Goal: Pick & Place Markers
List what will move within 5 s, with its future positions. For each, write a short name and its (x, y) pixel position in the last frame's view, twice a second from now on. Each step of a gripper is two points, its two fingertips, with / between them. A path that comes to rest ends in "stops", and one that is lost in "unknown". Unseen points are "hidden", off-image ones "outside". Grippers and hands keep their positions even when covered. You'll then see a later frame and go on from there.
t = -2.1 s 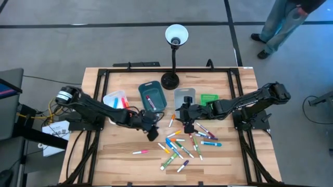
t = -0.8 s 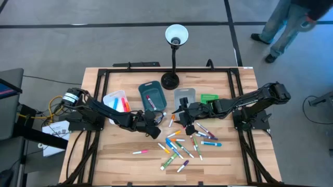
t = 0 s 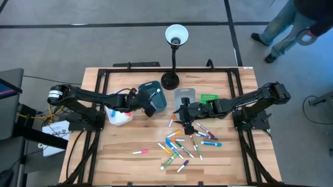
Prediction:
robot's right gripper: (174, 122)/(173, 114) (174, 122)/(174, 114) (174, 122)/(173, 114) (174, 122)/(173, 114) (175, 126)/(173, 118) (169, 132)/(168, 125) (172, 137)/(171, 131) (173, 135)/(172, 129) (174, 136)/(172, 130) (177, 136)/(174, 131) (176, 135)/(175, 133)

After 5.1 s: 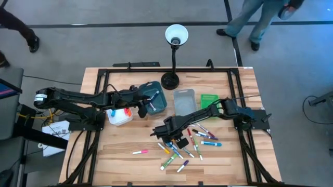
pink-capped marker: (140, 152) (140, 152) (140, 152) (140, 152) (140, 152) (140, 152) (140, 152) (140, 152) (140, 152) (140, 151) (144, 146)
robot's left gripper: (150, 97)/(152, 100) (150, 97)/(152, 100) (151, 99)/(152, 102) (151, 98)/(153, 101) (152, 98)/(153, 101) (152, 98)/(153, 101) (152, 125)/(151, 129) (143, 145)/(143, 150) (139, 149)/(138, 155) (140, 150)/(140, 151) (144, 144)/(144, 145)
robot's right gripper: (175, 134)/(175, 134) (179, 122)/(179, 121) (201, 107)/(201, 106) (210, 102)/(210, 101) (211, 106)/(211, 104) (209, 106)/(209, 102) (194, 110)/(195, 105) (187, 117)/(187, 112) (181, 119)/(181, 113) (171, 125)/(170, 119) (156, 142)/(156, 136)

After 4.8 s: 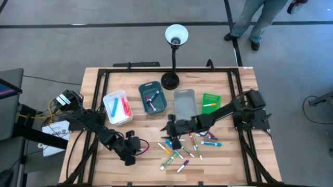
pink-capped marker: (140, 150) (149, 140) (151, 137) (152, 137) (155, 136) (163, 133) (184, 119) hidden hidden hidden hidden
robot's left gripper: (141, 148)/(141, 149) (149, 140)/(149, 140) (151, 136)/(151, 137) (151, 136)/(151, 137) (151, 136)/(151, 137) (151, 134)/(151, 137) (151, 127)/(151, 131) (151, 126)/(151, 131) (151, 126)/(151, 131) (152, 125)/(153, 129) (158, 124)/(160, 128)
robot's right gripper: (161, 138)/(160, 132) (155, 140)/(155, 134) (155, 139)/(154, 135) (154, 139)/(154, 136) (154, 138)/(153, 136) (155, 138)/(155, 136) (179, 118)/(179, 117) (209, 101)/(210, 100) (213, 107)/(214, 107) (210, 109)/(214, 106) (198, 104)/(201, 99)

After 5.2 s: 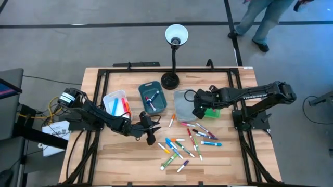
robot's left gripper: (160, 124)/(161, 127) (160, 122)/(161, 126) (158, 120)/(159, 123) (154, 117)/(155, 121) (152, 116)/(153, 120) stops
robot's right gripper: (197, 104)/(201, 99) (184, 113)/(184, 107) (174, 125)/(172, 119) (173, 126)/(171, 121) (173, 126)/(170, 122) (174, 127)/(171, 122) (171, 127)/(167, 123) (170, 128)/(166, 124) (170, 128)/(167, 126) (169, 128)/(169, 127) (173, 121)/(173, 121)

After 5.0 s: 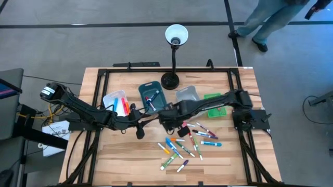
robot's right gripper: (173, 122)/(172, 122) (190, 111)/(190, 110) (206, 102)/(206, 101) (213, 104)/(213, 104) (212, 105)/(212, 104) (199, 114)/(200, 110) (194, 131)/(195, 125) (193, 128)/(194, 123) (192, 127)/(194, 121) (192, 127)/(192, 126) (191, 128)/(192, 128)

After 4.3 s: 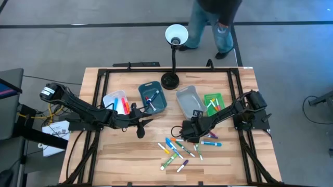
orange-capped marker: (177, 140) (177, 140) (177, 140) (177, 140) (177, 140) (177, 140) hidden hidden hidden hidden (198, 138)
robot's left gripper: (152, 115)/(153, 119) (152, 115)/(153, 119) (152, 115)/(153, 119) (152, 116)/(153, 119) (158, 125)/(159, 129) (170, 129)/(170, 133) (173, 130)/(173, 134) (163, 135)/(164, 139) stops
robot's right gripper: (192, 127)/(193, 123) (192, 128)/(192, 127) (198, 122)/(198, 122) (195, 123)/(195, 123) (193, 128)/(193, 124) (194, 127)/(194, 123) (191, 131)/(191, 127) (181, 144)/(181, 136) (179, 143)/(179, 139) (180, 141)/(179, 140) (194, 126)/(194, 125)

